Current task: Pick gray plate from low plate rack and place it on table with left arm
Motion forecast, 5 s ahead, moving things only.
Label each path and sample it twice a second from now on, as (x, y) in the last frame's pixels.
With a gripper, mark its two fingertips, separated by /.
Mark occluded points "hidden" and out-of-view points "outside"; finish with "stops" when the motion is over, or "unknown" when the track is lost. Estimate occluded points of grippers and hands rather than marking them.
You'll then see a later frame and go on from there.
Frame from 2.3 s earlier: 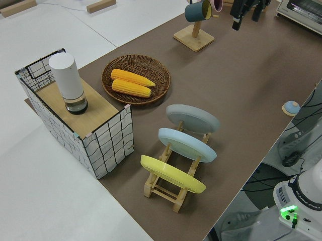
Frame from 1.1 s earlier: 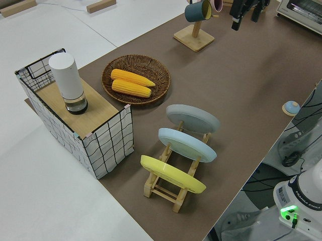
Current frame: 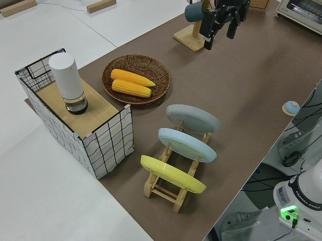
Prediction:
gray plate: (193, 119) (193, 119) (193, 119) (193, 119) (193, 119) (193, 119) (193, 119) (194, 119) (194, 119) (195, 119) (201, 111)
robot's left gripper: (228, 39)/(208, 49) (222, 46)/(201, 56) (217, 51)/(196, 62) (215, 53)/(194, 64) (212, 59)/(191, 70) (204, 71)/(184, 83) (195, 89)/(176, 101) (192, 104)/(174, 117) (190, 109)/(176, 120) (185, 115)/(182, 117) (187, 113)/(186, 114)

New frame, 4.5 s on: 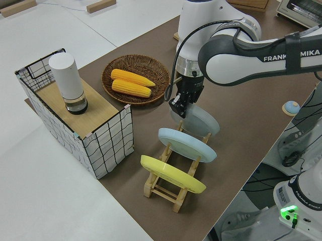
gray plate: (195, 119) (202, 110) (214, 98) (233, 82) (253, 66) hidden hidden hidden (241, 96) (237, 100) (233, 103)
robot's left gripper: (185, 115)/(182, 117) (188, 112)/(186, 113) (206, 86)/(204, 87) (230, 71)/(229, 73) (243, 60)/(242, 61) (240, 64)/(239, 66) (232, 80)/(231, 82) (226, 95)/(225, 97) (224, 101)/(223, 103) (228, 94)/(217, 107) (222, 82)/(206, 97)

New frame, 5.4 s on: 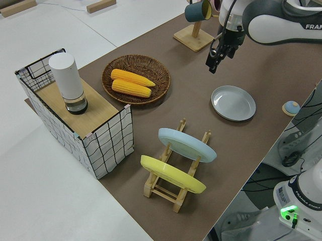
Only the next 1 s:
robot's left gripper: (229, 58)/(212, 72) (234, 35)/(216, 48) (237, 37)/(218, 47)

